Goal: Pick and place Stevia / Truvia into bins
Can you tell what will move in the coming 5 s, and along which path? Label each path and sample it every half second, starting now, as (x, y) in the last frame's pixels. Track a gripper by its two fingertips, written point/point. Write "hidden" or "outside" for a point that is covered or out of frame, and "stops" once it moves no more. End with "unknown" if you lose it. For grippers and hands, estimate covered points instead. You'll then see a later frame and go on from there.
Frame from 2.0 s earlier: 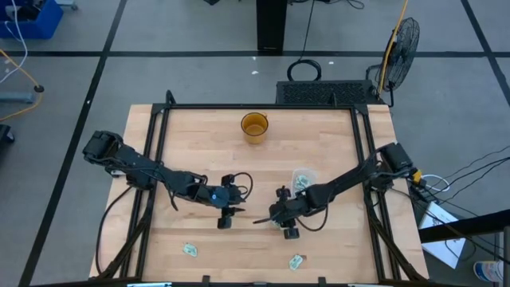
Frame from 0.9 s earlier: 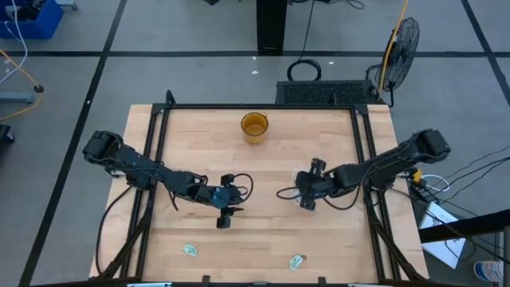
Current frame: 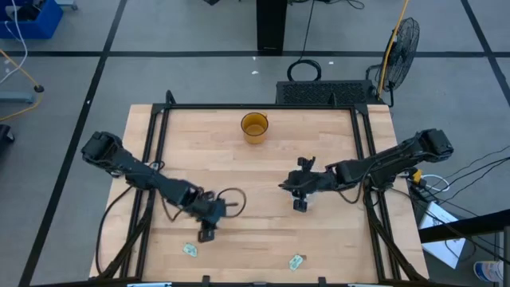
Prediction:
green sweetener packet: (190, 250) (190, 250) (190, 250) (192, 246) (244, 203) (284, 185) (302, 179) stops
green sweetener packet: (296, 261) (296, 261) (296, 261) (296, 261) (296, 261) (296, 261) (296, 261) (296, 261) (296, 260) (296, 255) (297, 250)
robot's left gripper: (218, 221)/(217, 228) (194, 240)/(193, 248) (189, 242)/(188, 250) (192, 241)/(191, 242) (242, 200)/(242, 200) (283, 181)/(283, 181) (299, 174)/(299, 175) (298, 167)/(298, 172) (276, 152)/(276, 157) (269, 157)/(269, 163) (273, 143)/(273, 150)
robot's right gripper: (283, 187)/(284, 183) (274, 186)/(274, 181) (273, 183)/(273, 178) (272, 183)/(272, 178) (284, 196)/(285, 191) (303, 221)/(303, 216) (310, 235)/(309, 230) (300, 243)/(299, 239) (297, 262)/(294, 255) (297, 261)/(294, 252) (300, 254)/(300, 254)

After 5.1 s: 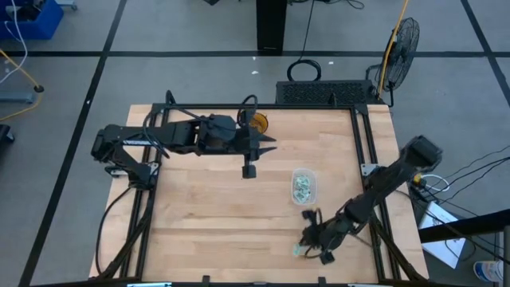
green sweetener packet: (297, 249) (303, 191) stops
robot's left gripper: (275, 139)/(275, 146) (273, 123)/(274, 129) (267, 109)/(269, 115) (228, 116)/(230, 121) (175, 129)/(176, 135) (199, 158)/(199, 163) (205, 167)/(204, 172) (187, 163)/(185, 168) (198, 168)/(197, 172) (190, 167)/(188, 173) (194, 167)/(193, 172)
robot's right gripper: (300, 248)/(299, 247) (304, 190)/(304, 189) (302, 191)/(303, 186) (308, 178)/(307, 173) (325, 170)/(325, 165) (328, 167)/(328, 162) (332, 170)/(332, 165) (332, 170)/(331, 165) (329, 173)/(328, 167) (328, 172)/(328, 167) (326, 179)/(325, 174)

